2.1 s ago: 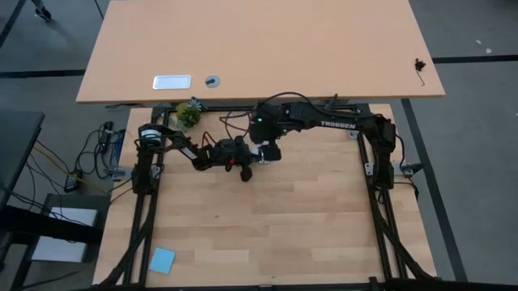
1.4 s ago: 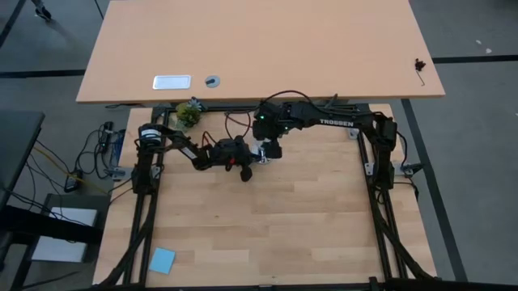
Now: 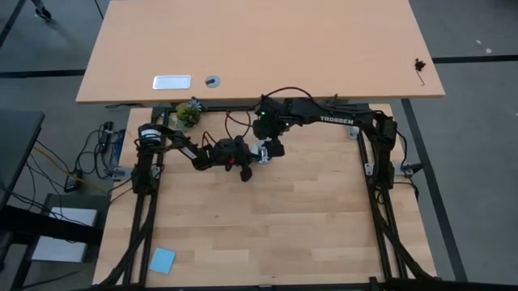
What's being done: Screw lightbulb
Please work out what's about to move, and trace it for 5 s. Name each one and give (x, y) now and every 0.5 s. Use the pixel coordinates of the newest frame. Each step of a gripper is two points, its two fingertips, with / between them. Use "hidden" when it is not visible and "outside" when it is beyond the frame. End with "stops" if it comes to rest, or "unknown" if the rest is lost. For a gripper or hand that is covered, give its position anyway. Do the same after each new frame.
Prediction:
robot's right gripper: (262, 148)/(259, 134) (258, 142)/(266, 133) (250, 135)/(256, 125) (258, 139)/(259, 138) (261, 140)/(261, 140) (254, 146)/(254, 146) (262, 154)/(262, 154) (271, 159)/(271, 159) (276, 161)/(276, 161) stops

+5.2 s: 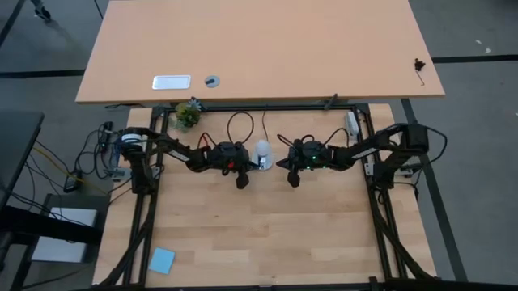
robot's left gripper: (259, 166)/(259, 166) (257, 161)/(257, 161) (255, 159)/(255, 160) (254, 160)/(254, 160) (253, 157)/(253, 158) (251, 149)/(254, 156) (255, 143)/(259, 154) (255, 141)/(259, 153) (260, 143)/(263, 155) stops
robot's right gripper: (276, 164)/(277, 163) (274, 162)/(274, 162) (274, 157)/(274, 156) (269, 153)/(270, 153) (267, 165)/(267, 165) stops

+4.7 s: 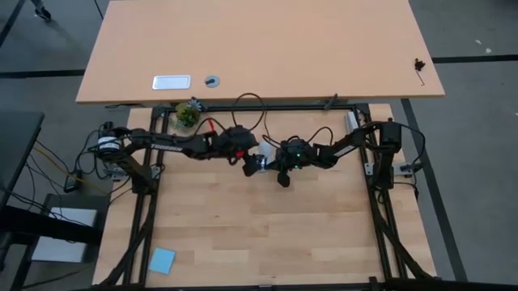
robot's left gripper: (259, 144)/(264, 155) (260, 143)/(264, 156) (260, 143)/(264, 158) (263, 144)/(267, 158) (257, 140)/(265, 150) (259, 142)/(267, 154) (258, 143)/(265, 155) (261, 142)/(267, 155) (270, 133)/(277, 146) (273, 129)/(280, 142) (273, 130)/(280, 142)

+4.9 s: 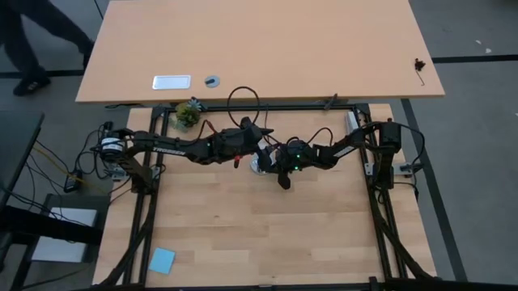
robot's left gripper: (273, 130)/(280, 142) (273, 130)/(280, 143) (272, 140)/(278, 151) (272, 140)/(279, 151) (273, 135)/(280, 146) (274, 135)/(280, 147) (273, 134)/(280, 145) (271, 141)/(276, 149) (255, 148)/(256, 150) (249, 154)/(249, 154) (248, 157)/(248, 158)

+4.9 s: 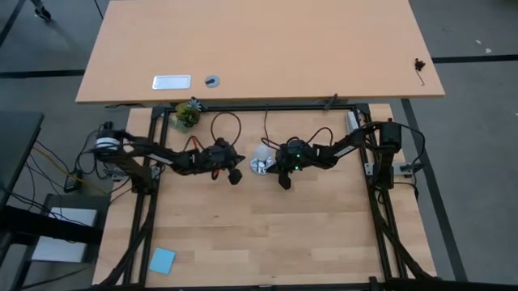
robot's left gripper: (245, 157)/(245, 157) (257, 163)/(257, 163) stops
robot's right gripper: (267, 171)/(267, 171) (266, 172)/(266, 172) (266, 173)/(266, 173) (270, 161)/(271, 155) (263, 157)/(269, 144) (258, 155)/(265, 141) (260, 164)/(260, 150) (260, 157)/(263, 142) stops

